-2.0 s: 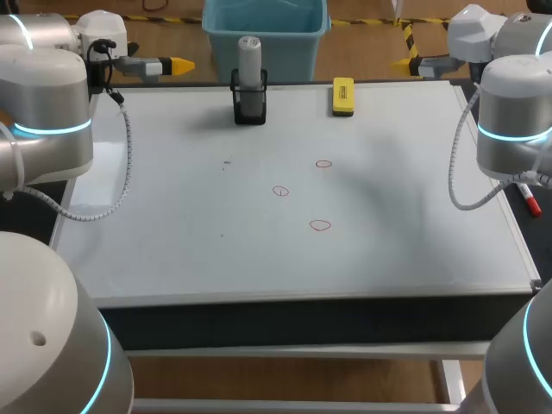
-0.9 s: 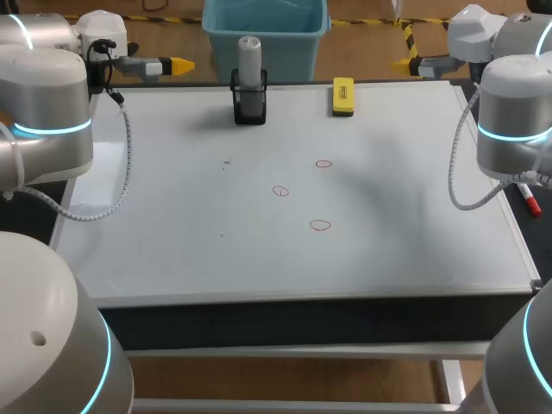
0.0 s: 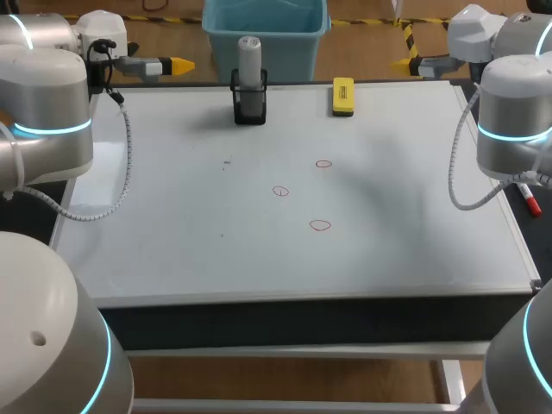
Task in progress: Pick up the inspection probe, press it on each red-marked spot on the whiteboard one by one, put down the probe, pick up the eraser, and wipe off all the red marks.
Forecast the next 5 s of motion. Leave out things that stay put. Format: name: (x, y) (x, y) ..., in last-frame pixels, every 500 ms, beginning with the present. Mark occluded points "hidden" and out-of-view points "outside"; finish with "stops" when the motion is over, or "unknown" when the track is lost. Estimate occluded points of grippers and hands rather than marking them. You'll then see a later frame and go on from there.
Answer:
robot's left gripper: (162, 54) (162, 54) (162, 54) (175, 52) (190, 46) (209, 48) (229, 48) (244, 53) (257, 53) (266, 58) (267, 60)

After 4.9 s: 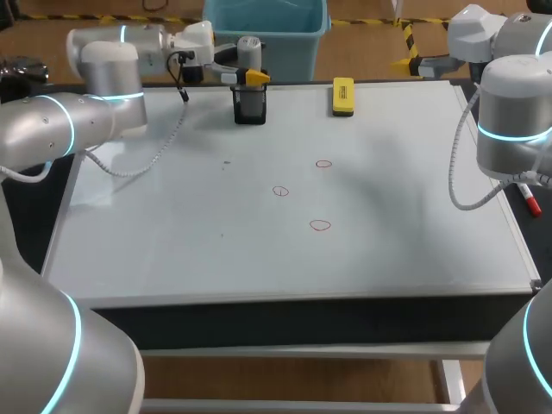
grey cylindrical inspection probe: (250, 76) (251, 75) (251, 70) (247, 51) (238, 36) (209, 35) (189, 53) (173, 74) stops
robot's left gripper: (267, 59) (266, 60) (263, 56) (260, 35) (252, 12) (222, 11) (195, 34) (182, 54) stops

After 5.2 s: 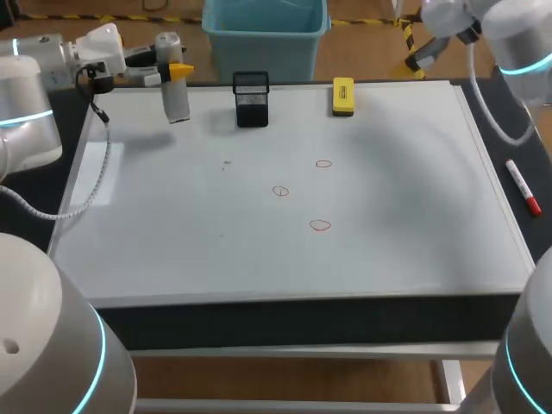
yellow whiteboard eraser: (343, 97) (343, 97) (343, 97) (343, 97) (343, 97) (343, 97) (343, 97) (343, 97) (345, 94) (360, 93) (390, 100)
robot's right gripper: (398, 47) (374, 55) (369, 57) (368, 60) (357, 74) (346, 84) (342, 94) (345, 98) (344, 95) (360, 91) (392, 101)

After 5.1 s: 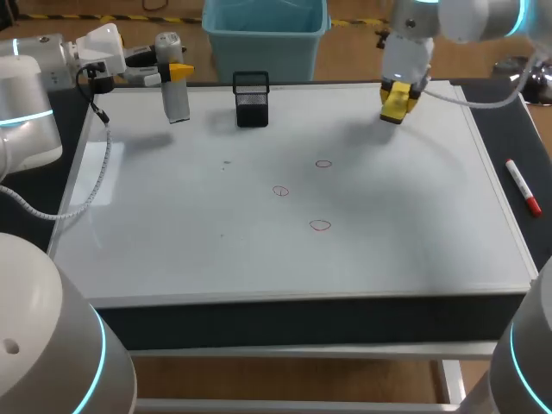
grey cylindrical inspection probe: (172, 78) (172, 78) (172, 78) (172, 78) (187, 84) (215, 103) (247, 129) (263, 147) (272, 153) stops
yellow whiteboard eraser: (396, 102) (423, 114) (440, 124) stops
robot's left gripper: (182, 57) (182, 57) (182, 57) (182, 57) (191, 59) (236, 86) (258, 109) (276, 129) (286, 136) stops
robot's right gripper: (399, 104) (431, 117) (443, 125) stops

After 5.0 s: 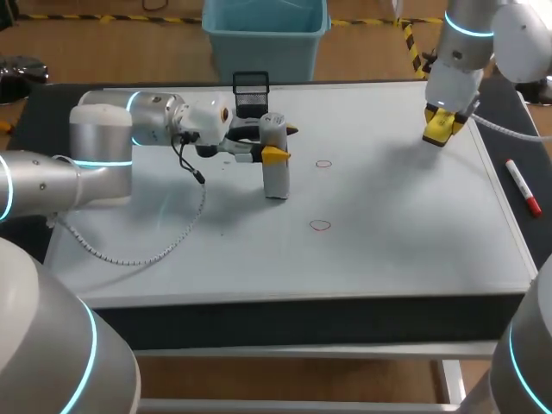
grey cylindrical inspection probe: (274, 156) (274, 155) (273, 152) (232, 122) (197, 101) (173, 95) (163, 93) stops
yellow whiteboard eraser: (441, 125) (441, 125) (441, 125) (441, 125) (441, 125) (441, 125) (438, 125) (413, 132) (358, 153) (308, 172) (276, 186)
robot's left gripper: (287, 140) (287, 139) (286, 135) (253, 104) (199, 77) (176, 74) (171, 73) stops
robot's right gripper: (444, 125) (444, 125) (444, 125) (444, 125) (444, 125) (444, 125) (444, 125) (421, 127) (365, 147) (303, 174) (275, 186)

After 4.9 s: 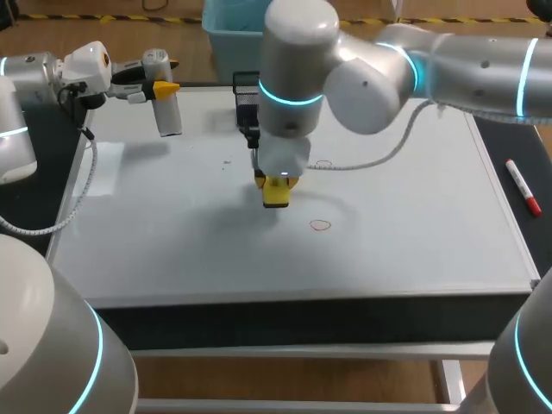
grey cylindrical inspection probe: (163, 92) (163, 92) (163, 92) (163, 92) (163, 92) (163, 92) (163, 92) (163, 92) (163, 92) (169, 95) (184, 103)
yellow whiteboard eraser: (276, 185) (274, 189) (277, 192) (286, 192) (298, 185) (324, 166) (379, 143) (426, 136) (442, 136) stops
robot's left gripper: (171, 73) (171, 73) (171, 73) (171, 73) (171, 73) (171, 73) (171, 73) (171, 73) (171, 73) (171, 73) (188, 83)
robot's right gripper: (276, 184) (274, 188) (276, 192) (285, 193) (300, 189) (322, 164) (385, 140) (432, 137) (444, 136) stops

